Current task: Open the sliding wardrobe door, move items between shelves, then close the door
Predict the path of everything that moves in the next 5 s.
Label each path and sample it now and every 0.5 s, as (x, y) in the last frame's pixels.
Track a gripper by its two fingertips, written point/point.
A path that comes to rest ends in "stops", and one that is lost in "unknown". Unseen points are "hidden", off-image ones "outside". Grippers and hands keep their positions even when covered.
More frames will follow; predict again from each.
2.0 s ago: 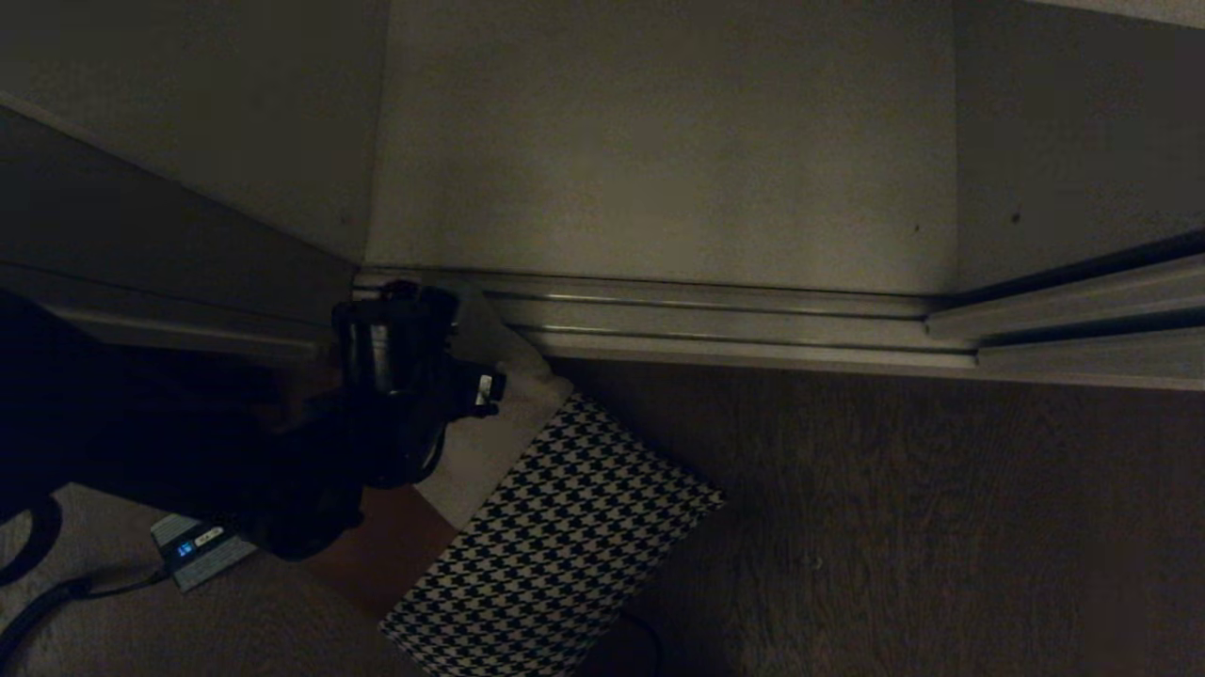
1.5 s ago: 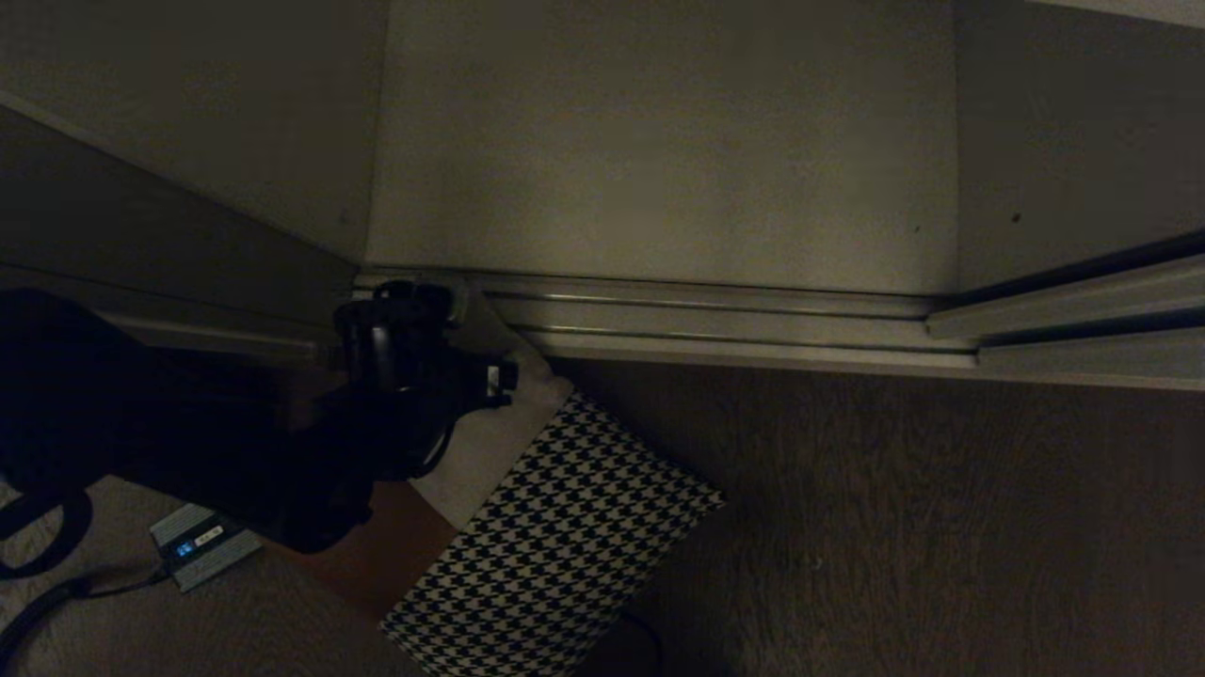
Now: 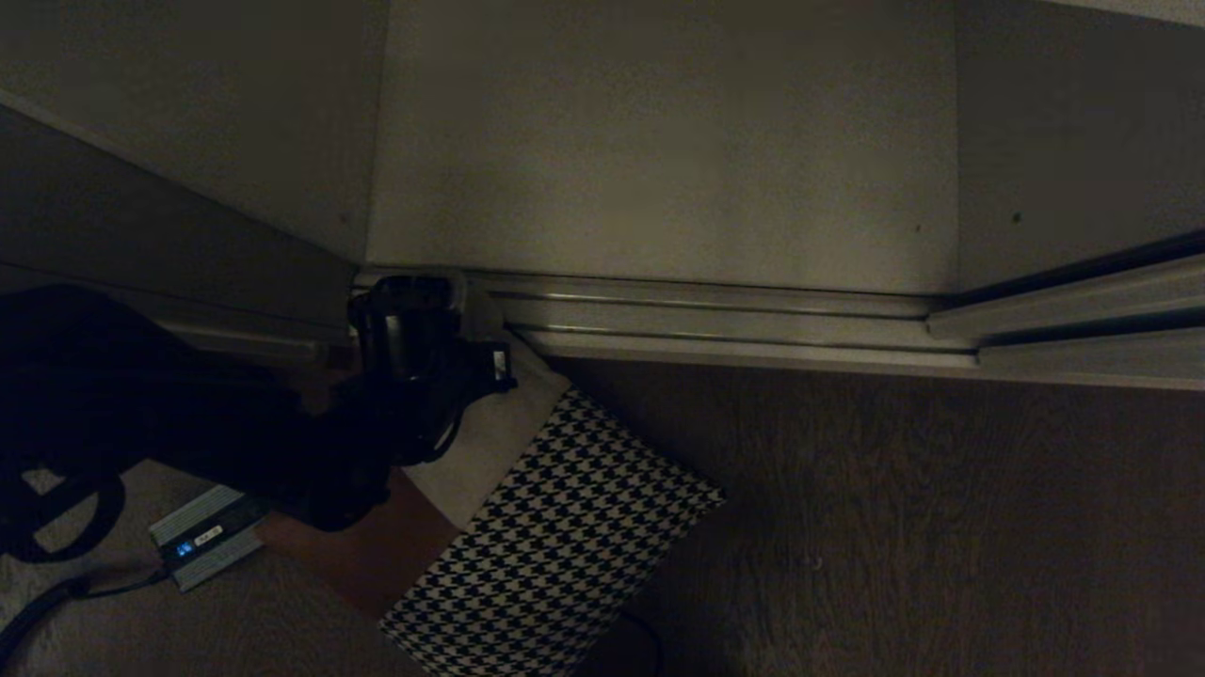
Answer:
houndstooth patchwork cushion: (486, 504) (496, 482) (507, 460) (501, 427) (493, 406) (472, 399) (479, 398) (487, 397) (512, 431) (525, 421) (531, 451)
robot's left gripper: (473, 330)/(475, 330) (466, 316)/(467, 316) (460, 312)/(461, 312) (420, 303)/(422, 303) (371, 295)/(373, 295) (323, 303)/(325, 303) (332, 287)/(333, 287) (344, 296)/(345, 297) (377, 348)/(379, 349) (376, 337)/(378, 338) (380, 333)/(382, 334)

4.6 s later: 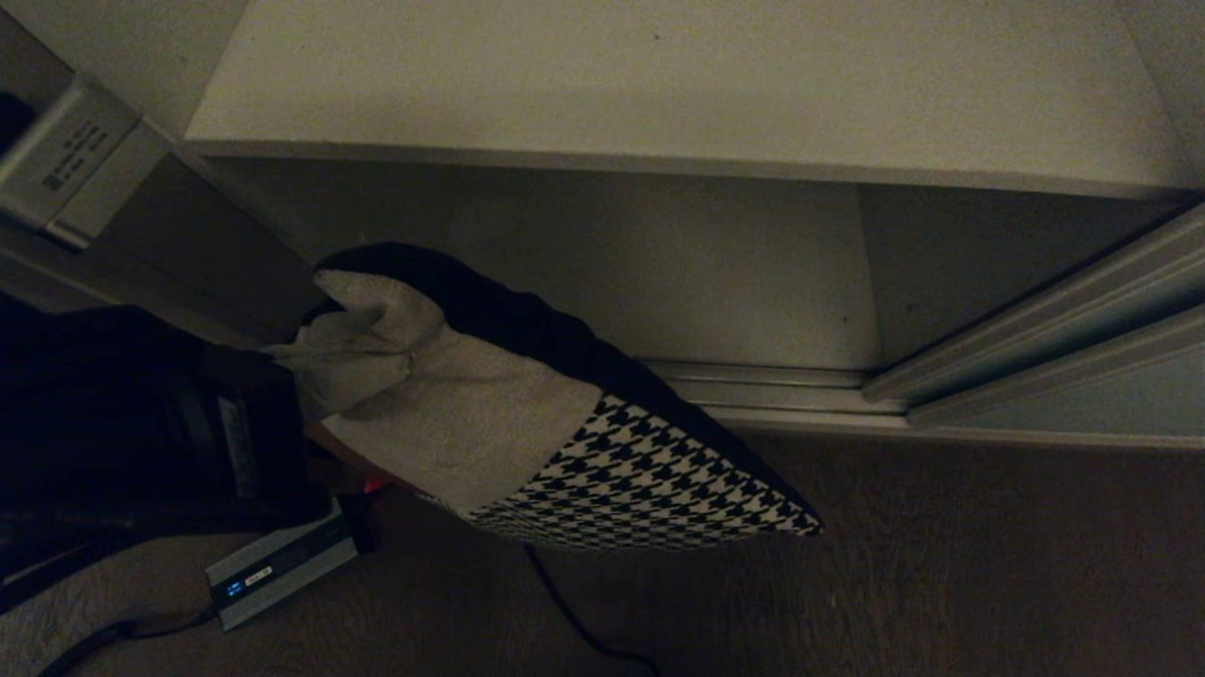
houndstooth patchwork cushion: (527, 419) (529, 449) (522, 439) (523, 453) (521, 452) (517, 423) (526, 324) (553, 248) (586, 206) (614, 172) (620, 178)
robot's left gripper: (378, 338)/(379, 339) (378, 327)/(380, 328) (368, 298)/(370, 299) (363, 289)/(365, 289) (364, 294)/(365, 294) (347, 260)/(349, 260) (321, 71)/(323, 71) outside outside outside outside

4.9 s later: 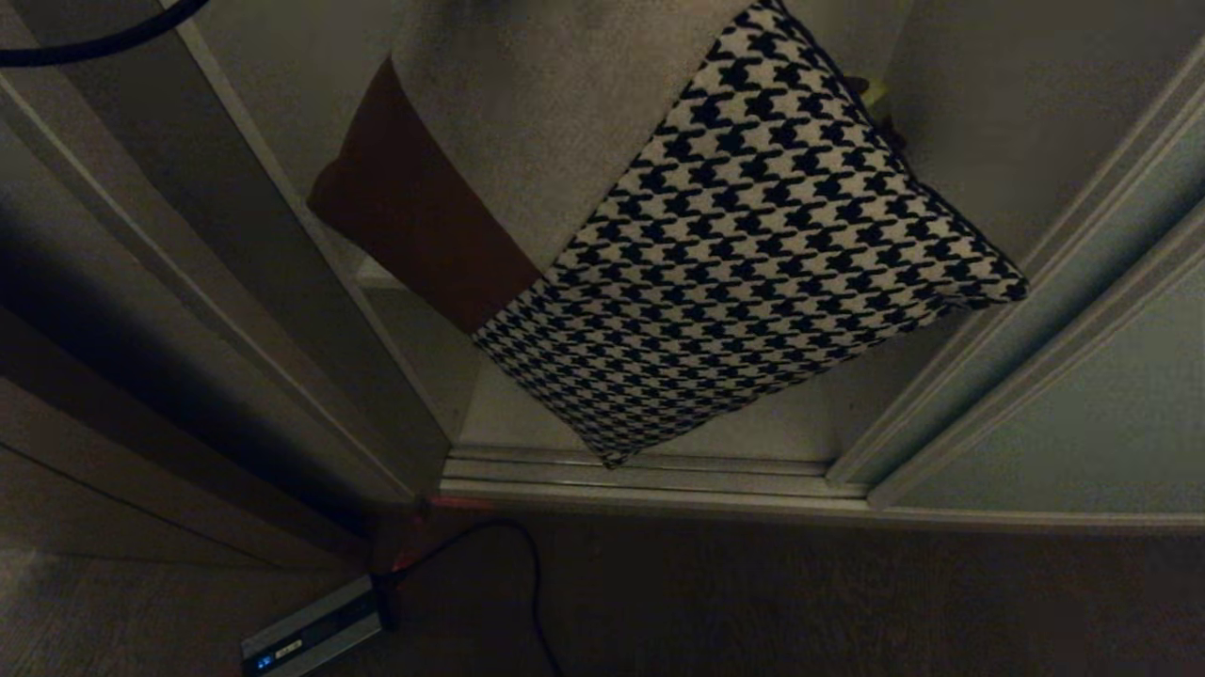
houndstooth patchwork cushion: (621, 169) (618, 201) (606, 226) (593, 251) (565, 320) (565, 343) (568, 353) (569, 354) (569, 354) (572, 346) (587, 306)
robot's left gripper: outside outside outside outside (501, 33)/(502, 33) (476, 72)/(501, 69) (438, 39)/(515, 29) (482, 132)/(521, 128) (387, 421)/(389, 421) (436, 533)/(438, 534) (525, 409)/(527, 409)

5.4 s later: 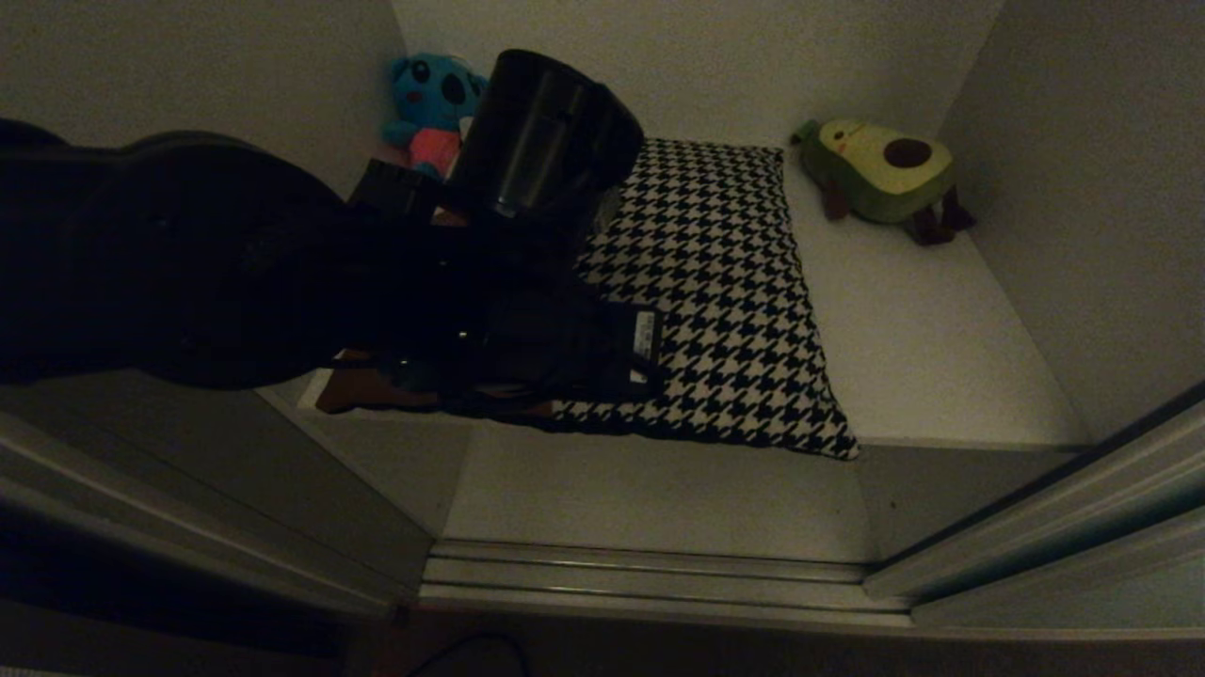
houndstooth patchwork cushion: (599, 275) (604, 262) (604, 259) (604, 259) (604, 259) (615, 238) stops
robot's left gripper: (609, 336)/(611, 336) (643, 284)/(644, 284) (590, 268)/(592, 268) (521, 443)/(523, 444) (567, 406)/(568, 406) (559, 346)/(561, 346) (566, 332)/(567, 332) (540, 273)/(542, 273) (391, 301)/(393, 301) (70, 412)/(73, 412) outside

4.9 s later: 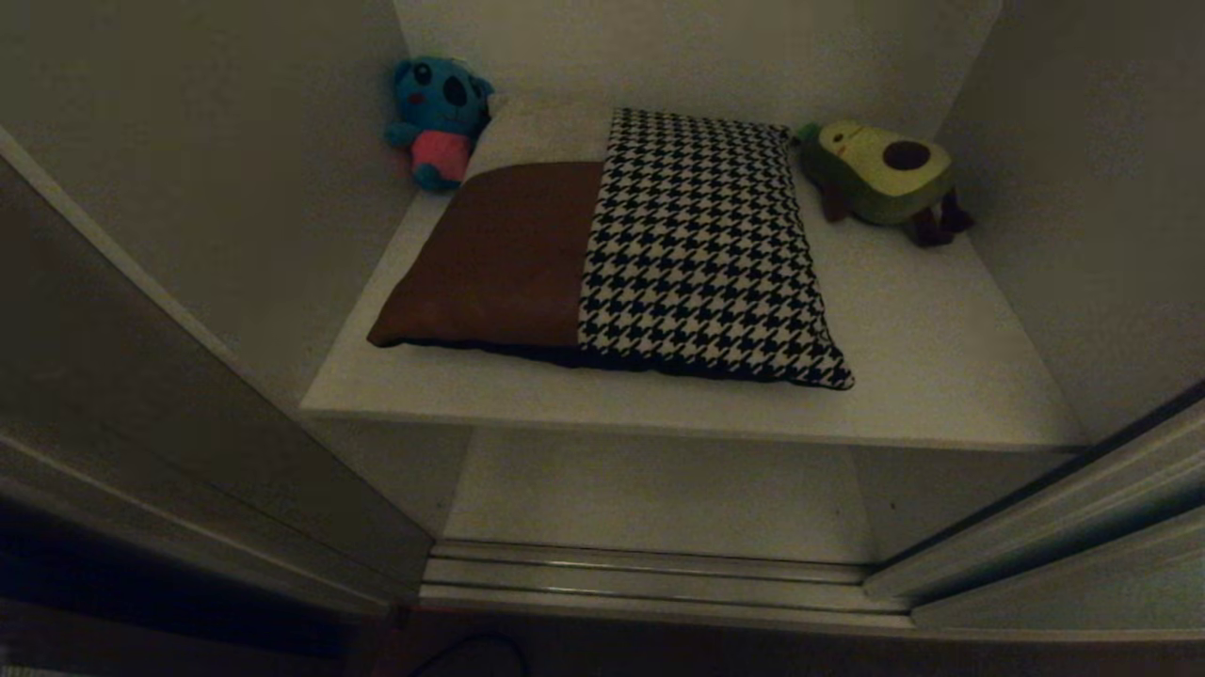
houndstooth patchwork cushion: (618, 233) (618, 233) (618, 233) (618, 233) (618, 233) (618, 226) (618, 193) (617, 185) stops

